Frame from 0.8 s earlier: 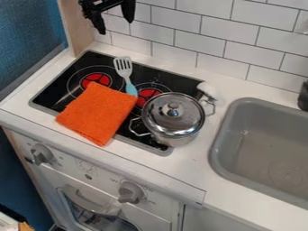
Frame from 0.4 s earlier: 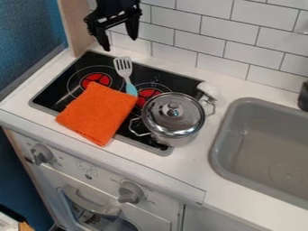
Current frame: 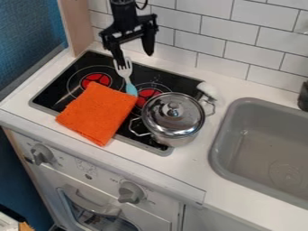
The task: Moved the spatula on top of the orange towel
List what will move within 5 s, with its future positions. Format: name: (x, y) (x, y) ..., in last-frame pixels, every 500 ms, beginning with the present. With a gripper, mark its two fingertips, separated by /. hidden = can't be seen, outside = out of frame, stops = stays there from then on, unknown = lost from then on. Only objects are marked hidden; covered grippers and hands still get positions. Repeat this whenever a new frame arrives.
white spatula with blue handle: (126, 76) (126, 76) (126, 77) (129, 78) (130, 69) (127, 60) (104, 64) (97, 78) (101, 91) (104, 96) (106, 100)
black robot gripper: (122, 66)/(150, 55) (118, 78)/(150, 69) (119, 89)/(147, 83) (128, 91)/(144, 87) (130, 81)/(144, 77) (126, 73)/(140, 69) (99, 77)/(114, 74) (90, 90)/(105, 89) (92, 103)/(109, 104) (93, 107)/(116, 110) (94, 110)/(122, 115)

